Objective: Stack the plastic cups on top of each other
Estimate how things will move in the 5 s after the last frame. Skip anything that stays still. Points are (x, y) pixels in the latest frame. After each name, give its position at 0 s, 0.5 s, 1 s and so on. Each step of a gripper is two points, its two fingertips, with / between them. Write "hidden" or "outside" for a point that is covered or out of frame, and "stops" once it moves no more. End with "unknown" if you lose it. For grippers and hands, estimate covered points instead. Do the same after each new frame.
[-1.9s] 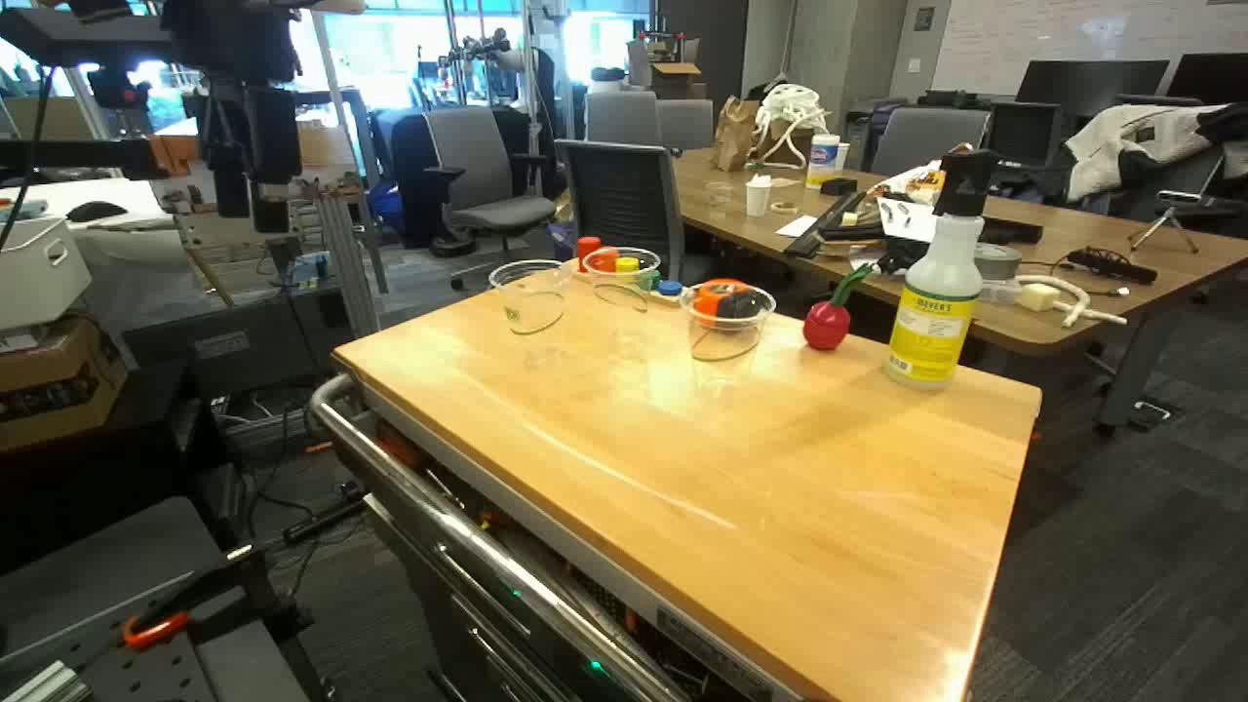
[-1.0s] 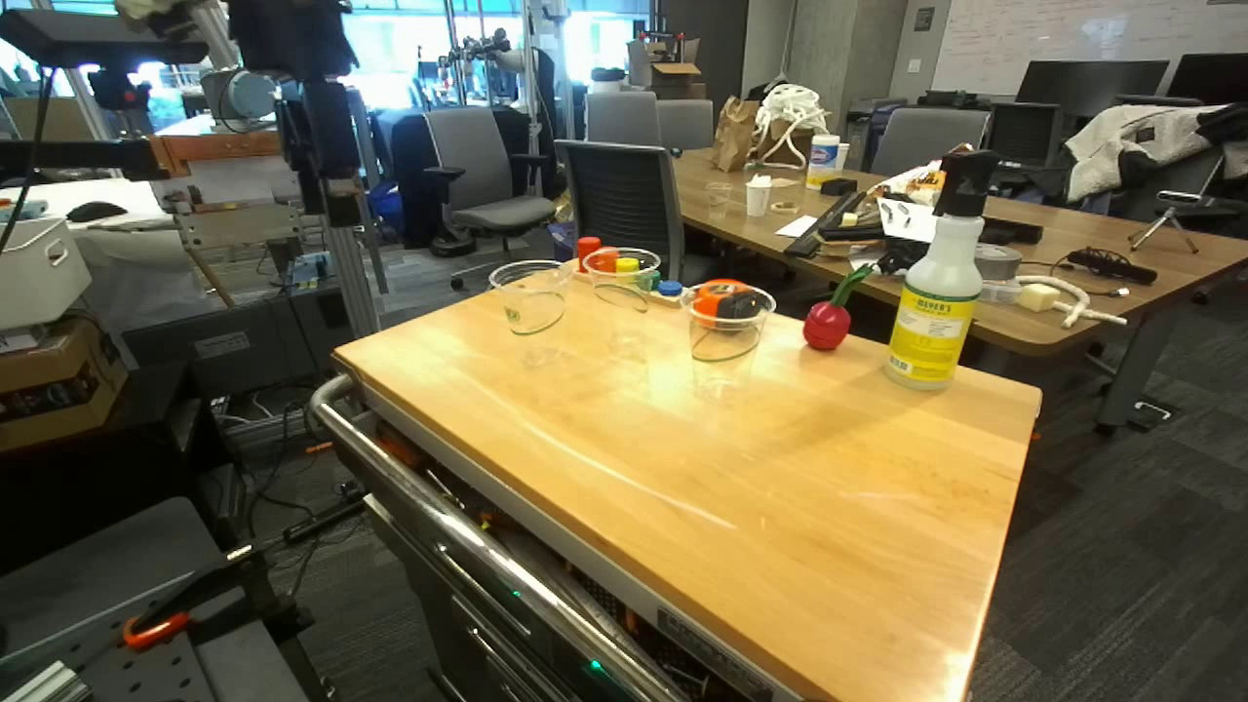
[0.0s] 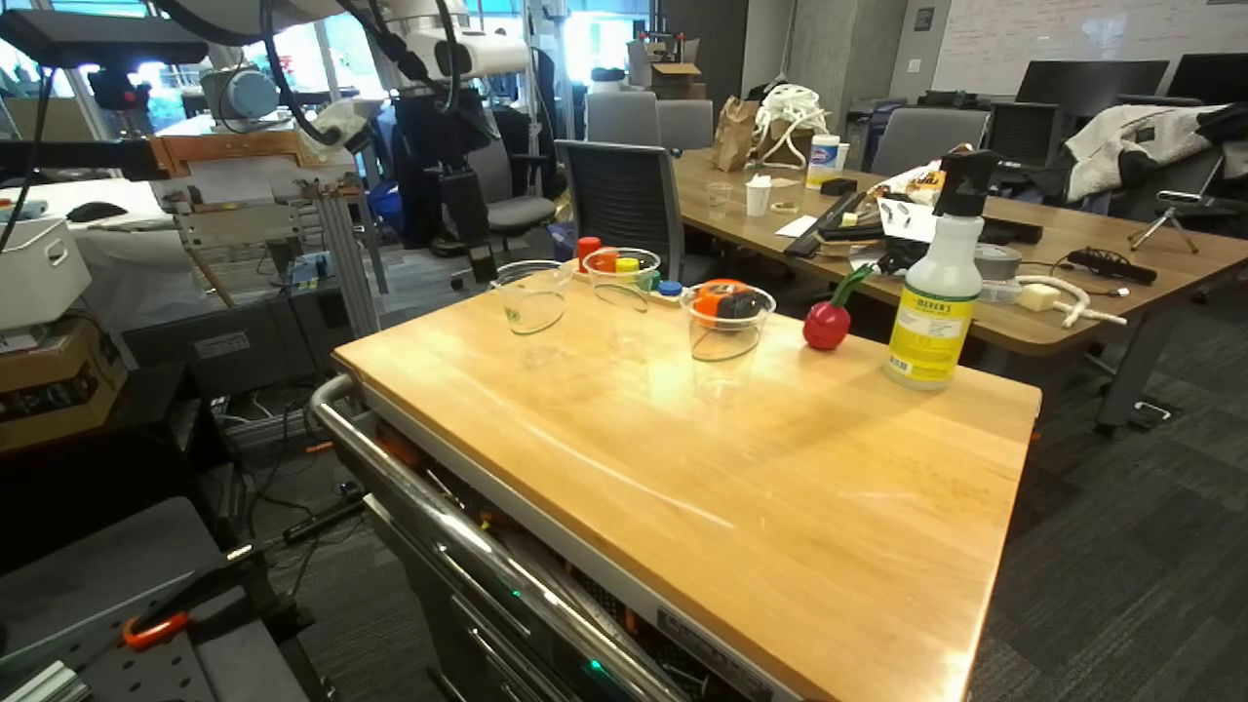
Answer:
clear plastic cup: (532, 308) (532, 308) (532, 308) (535, 304) (542, 232) (587, 180) (616, 214) (626, 251) (624, 278) stops
gripper: (488, 280)/(480, 257) (512, 302)/(508, 286) (527, 306)/(526, 301) (535, 286)/(536, 285) (526, 215)/(528, 214) (586, 133)/(587, 131) (620, 189)/(620, 187) (627, 234)/(628, 228) (626, 224)/(620, 204) (616, 224)/(608, 207) (629, 261)/(623, 241)

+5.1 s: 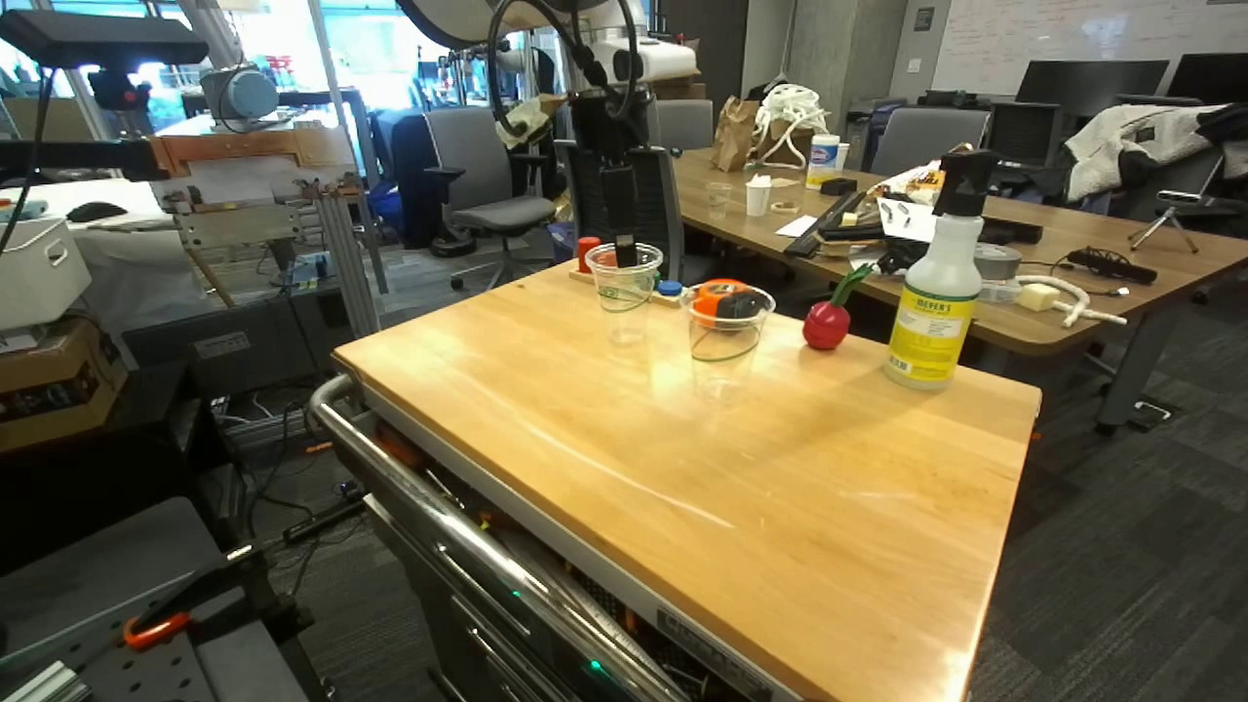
clear plastic cup: (624, 285) (623, 284) (618, 283) (614, 229) (671, 64) (707, 101) (701, 172) (709, 216) (717, 257) (721, 326) (722, 326)
clear plastic cup: (622, 293) (621, 292) (616, 291) (614, 239) (671, 76) (706, 113) (699, 184) (707, 227) (716, 269) (721, 335) (722, 335)
gripper: (629, 267)/(625, 245) (620, 302)/(619, 283) (610, 313)/(612, 309) (603, 253)/(604, 252) (660, 89)/(661, 89) (704, 135)/(705, 134) (686, 206)/(687, 205) (704, 253)/(705, 252) (711, 265)/(711, 264) (718, 275)/(722, 247) (728, 267)/(727, 221)

